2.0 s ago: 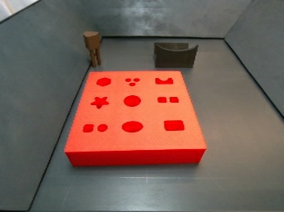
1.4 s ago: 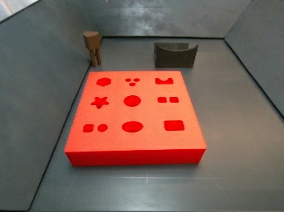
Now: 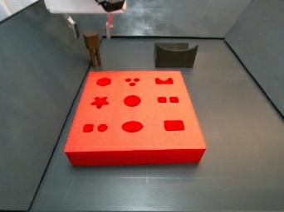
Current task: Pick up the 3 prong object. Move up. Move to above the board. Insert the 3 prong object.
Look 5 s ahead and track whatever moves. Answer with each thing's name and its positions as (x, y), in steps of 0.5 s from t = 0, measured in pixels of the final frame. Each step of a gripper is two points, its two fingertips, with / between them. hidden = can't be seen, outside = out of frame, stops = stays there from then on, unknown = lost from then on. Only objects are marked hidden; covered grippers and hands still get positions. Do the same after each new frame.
brown three-prong peg: (93, 47) (98, 47) (99, 47) (99, 44) (96, 31) (87, 14) (85, 3) (85, 1) hidden hidden hidden
gripper: (108, 38)/(81, 38) (106, 45)/(94, 45) (106, 46)/(94, 46) (107, 44)/(95, 44) (105, 29)/(92, 29) (95, 11)/(81, 12) outside outside outside outside outside

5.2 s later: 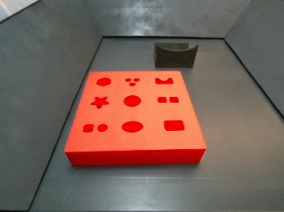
brown three-prong peg: hidden hidden hidden hidden hidden hidden hidden hidden (121, 1) (120, 8) (128, 23)
gripper: outside outside outside outside outside outside outside outside outside outside (148, 21)/(128, 20)

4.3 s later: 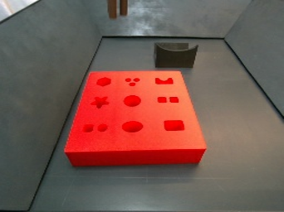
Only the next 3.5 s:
brown three-prong peg: (117, 2) (125, 17) (133, 32) (137, 43) (134, 49) (133, 55) (133, 58) (132, 66)
gripper: outside (143, 10)/(121, 9) (150, 34)/(132, 34) (147, 43)/(130, 42) (144, 46)/(126, 46) (140, 55)/(124, 54) (144, 56)/(127, 56) (141, 60)/(125, 61)

